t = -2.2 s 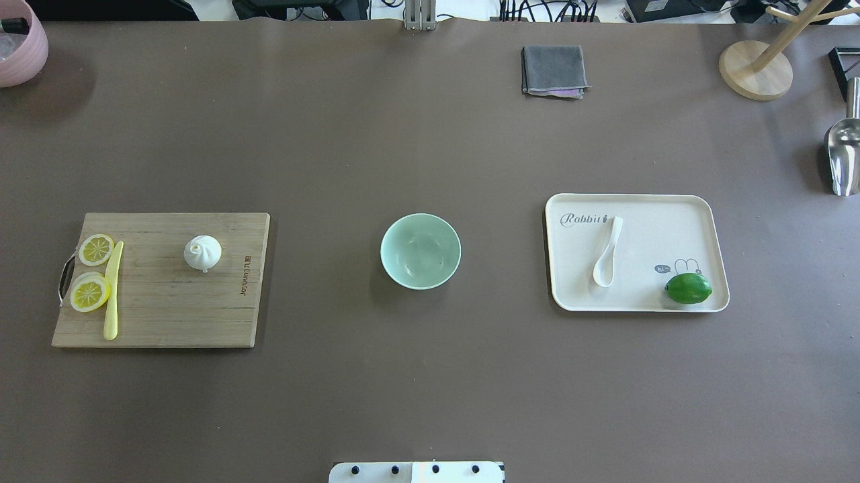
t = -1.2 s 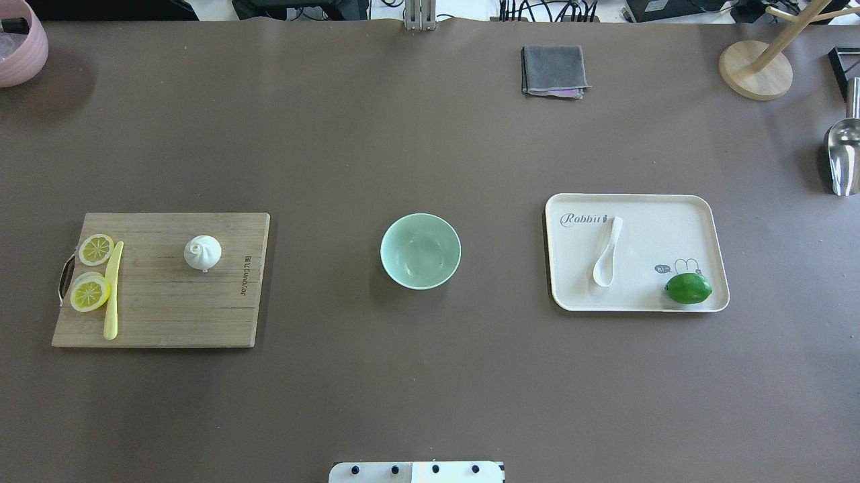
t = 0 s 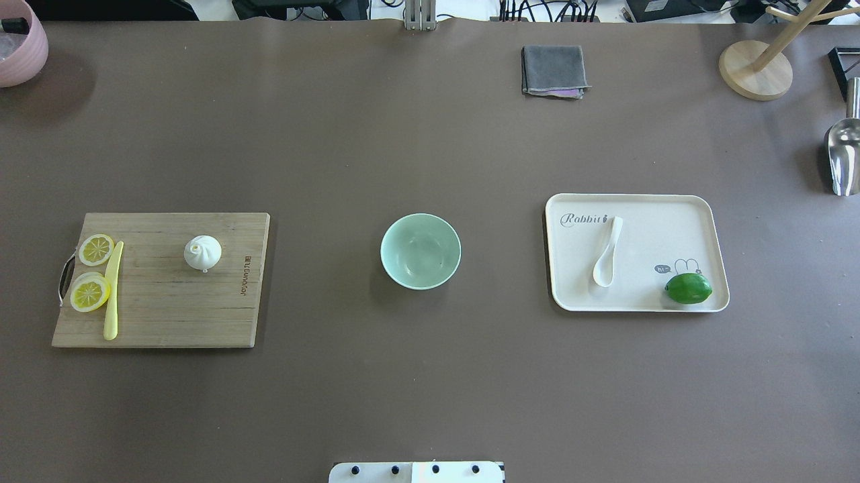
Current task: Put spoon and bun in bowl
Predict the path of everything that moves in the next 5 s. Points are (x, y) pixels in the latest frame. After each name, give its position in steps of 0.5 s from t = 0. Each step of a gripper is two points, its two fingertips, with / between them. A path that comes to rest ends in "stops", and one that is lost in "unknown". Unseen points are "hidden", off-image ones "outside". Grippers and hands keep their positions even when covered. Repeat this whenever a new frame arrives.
white ceramic spoon: (607, 254) (607, 254) (607, 254) (607, 254) (607, 254) (608, 254) (605, 258) (535, 244) (468, 230) (432, 231) (427, 244)
robot's right gripper: outside (838, 192)/outside (726, 205)/(775, 213) (639, 222)/(688, 234) (609, 241)/(651, 251) (598, 241)/(634, 250) (604, 244)/(612, 246) (550, 227)/(558, 230) (469, 209)/(477, 213) (433, 200)/(447, 208) (446, 195)/(489, 219)

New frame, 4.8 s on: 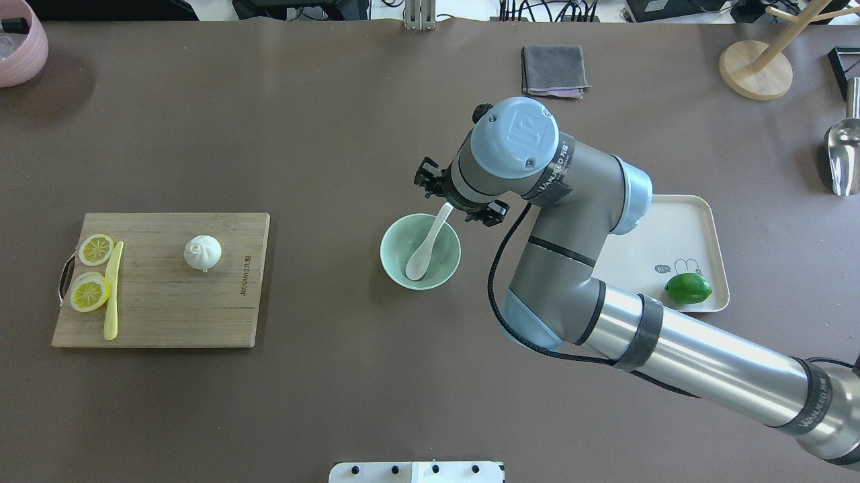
white steamed bun: (203, 252) (203, 252) (203, 252) (203, 252) (203, 252) (221, 251) (296, 235) (382, 237) (403, 250) (407, 258) (407, 259)
robot's left gripper: outside (9, 158)/(58, 154) (122, 200)/(171, 199) (164, 240)/(209, 243) (180, 250)/(218, 255) (214, 251)/(221, 251) (287, 233)/(293, 233) (377, 236)/(382, 236) (394, 239)/(420, 240) (337, 232)/(386, 234) (208, 181)/(257, 193)
robot's right gripper: (433, 195)/(468, 215) (499, 191)/(547, 214) (589, 187)/(639, 204) (624, 185)/(675, 202) (630, 184)/(680, 201) (634, 179)/(685, 197) (673, 171)/(724, 189) (722, 175)/(774, 189) (728, 176)/(780, 190) (740, 168)/(792, 182) (804, 162)/(856, 169)

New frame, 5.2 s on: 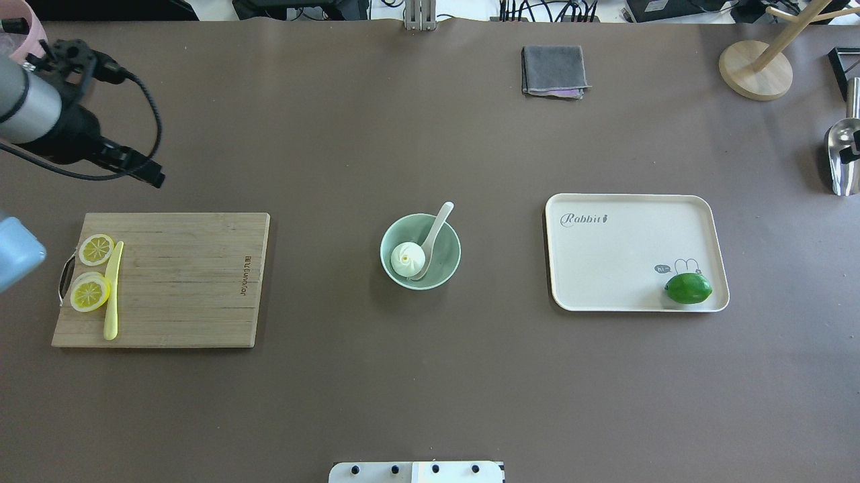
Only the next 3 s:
robot's left gripper: (110, 163)/(158, 182) outside outside outside outside stops
robot's right gripper: (847, 159)/outside outside outside stops

